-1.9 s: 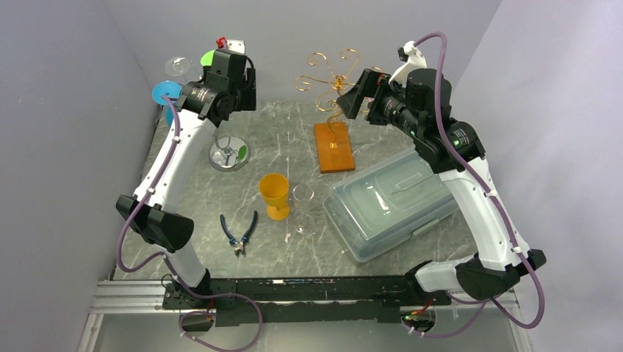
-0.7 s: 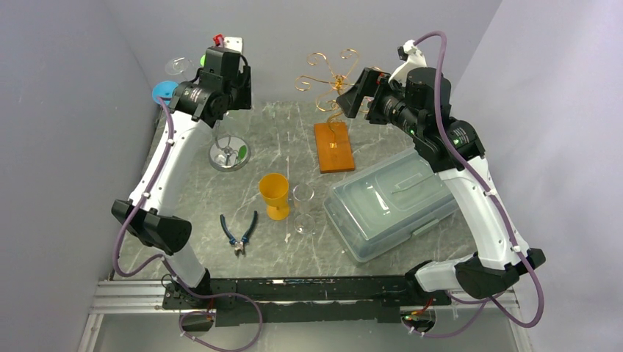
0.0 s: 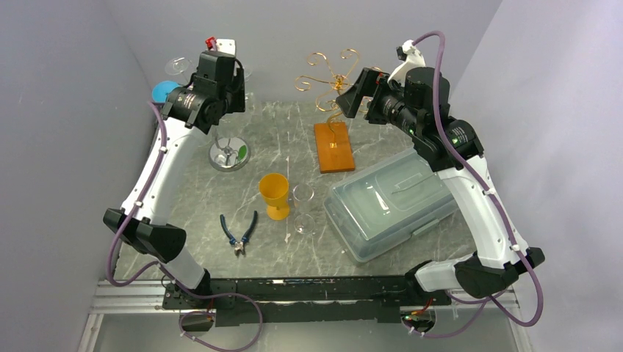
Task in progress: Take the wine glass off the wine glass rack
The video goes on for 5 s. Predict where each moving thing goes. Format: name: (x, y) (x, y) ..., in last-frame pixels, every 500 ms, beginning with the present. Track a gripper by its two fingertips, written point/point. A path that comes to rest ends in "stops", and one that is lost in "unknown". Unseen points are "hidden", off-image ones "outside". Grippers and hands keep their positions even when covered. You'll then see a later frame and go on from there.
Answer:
clear wine glass: (234, 115) (234, 115) (234, 115) (238, 115) (247, 115) (255, 116) (272, 119) (285, 117) (292, 115) (295, 115) (298, 121)
robot's left gripper: (216, 100)/(236, 100) (214, 95)/(234, 94) (215, 94)/(235, 93) (219, 91)/(239, 90) (232, 91)/(251, 91) (244, 100)/(263, 99) (251, 101)/(269, 98) (268, 103)/(284, 97) (277, 106)/(289, 97) (278, 109)/(285, 97) (276, 116)/(285, 97)
robot's right gripper: (339, 99)/(368, 103) (338, 99)/(367, 103) (338, 99)/(368, 103) (339, 99)/(368, 103) (339, 99)/(368, 103) (335, 103)/(364, 108) (318, 118)/(342, 123) (311, 126)/(325, 132) (313, 121)/(317, 126) (312, 119)/(312, 122) (311, 119)/(311, 119)

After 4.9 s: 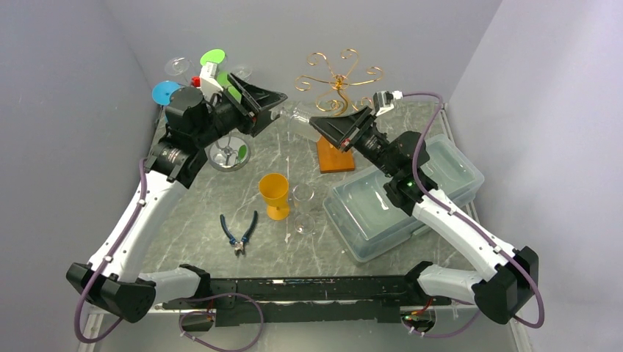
clear wine glass: (298, 118) (295, 147) (283, 190) hidden (273, 241) stops
robot's left gripper: (277, 113)/(285, 96) (245, 118)/(267, 107) (207, 131)/(239, 123) (173, 142)/(209, 131) (168, 150)/(204, 138) (169, 152)/(205, 140) (164, 143)/(201, 130) (172, 117)/(209, 107) (173, 111)/(203, 103) (177, 110)/(203, 102) (181, 111)/(203, 104)
robot's right gripper: (311, 119)/(311, 119) (308, 138)/(309, 138) (280, 186)/(280, 186) (266, 239)/(267, 238) (268, 248)/(269, 248) (258, 249)/(265, 241) (251, 237)/(271, 219) (274, 183)/(299, 171) (280, 185)/(305, 172) stops

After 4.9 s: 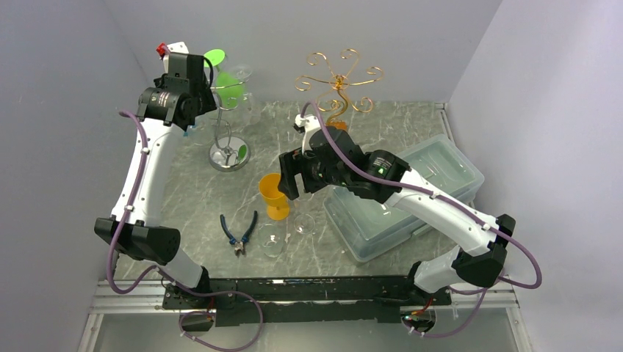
robot's left gripper: (181, 111)/(203, 104) (180, 110)/(205, 103) (181, 110)/(205, 103) (182, 109)/(202, 103) (182, 109)/(202, 104) (181, 109)/(201, 104) (176, 109)/(197, 104) (172, 108)/(193, 103) (170, 106)/(190, 101) (169, 103)/(189, 97) (175, 103)/(195, 98)

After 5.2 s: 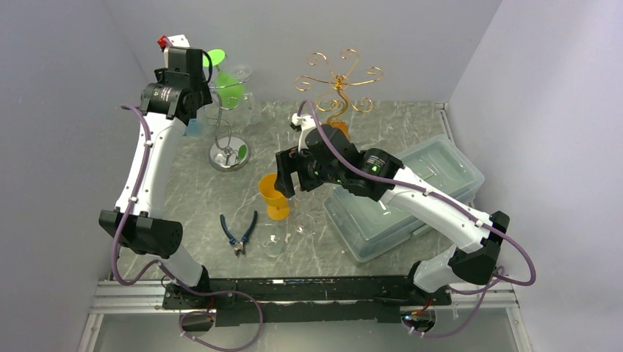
clear wine glass: (197, 118) (201, 117) (207, 118) (211, 120) (214, 121) (215, 123) (215, 125) (214, 126) (213, 127) stops
robot's left gripper: (178, 101)/(198, 97) (180, 97)/(200, 92) (190, 100)/(210, 96) (192, 103)/(212, 100) (196, 105)/(216, 102) (198, 108)/(218, 105) (197, 112)/(218, 109) (198, 114)/(218, 111) stops
robot's right gripper: (276, 185)/(301, 174) (275, 183)/(299, 172) (268, 176)/(293, 165) (260, 165)/(286, 152) (251, 163)/(278, 145) (236, 160)/(262, 140) (227, 155)/(253, 135) (219, 154)/(244, 133) (213, 151)/(238, 131) (206, 146)/(232, 127) (198, 144)/(224, 125)

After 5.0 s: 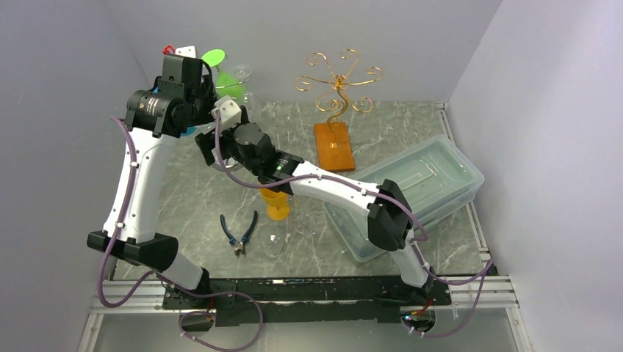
robot's right gripper: (198, 144)/(224, 125) (199, 145)/(226, 127) (201, 147)/(228, 130) (201, 146)/(228, 130) (204, 149)/(230, 133) (209, 157)/(236, 139) (202, 148)/(230, 131) (207, 147)/(228, 134) (207, 151)/(233, 135) (212, 150)/(240, 134) (204, 139)/(233, 123)

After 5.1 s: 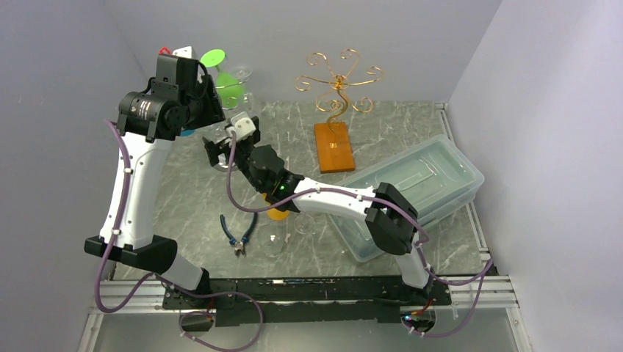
clear wine glass: (216, 132) (216, 132) (215, 132) (215, 133) (216, 138) (245, 113) (268, 85) (291, 57) (290, 54) (289, 55) (280, 62)
robot's left gripper: (201, 120)/(221, 115) (201, 120)/(221, 114) (201, 120)/(221, 114) (202, 119)/(223, 113) (197, 107)/(231, 97) (184, 89)/(218, 79) (187, 89)/(218, 89) (212, 84)/(239, 96) (249, 83)/(271, 100) (258, 80)/(279, 95) (259, 76)/(275, 85)
robot's right gripper: (204, 138)/(233, 122) (204, 142)/(233, 125) (207, 142)/(228, 129) (210, 144)/(231, 129) (215, 159)/(234, 143) (233, 134)/(254, 125) (257, 109)/(278, 108) (269, 67)/(290, 69) (265, 65)/(287, 68) (264, 69)/(284, 70) (259, 69)/(272, 80)

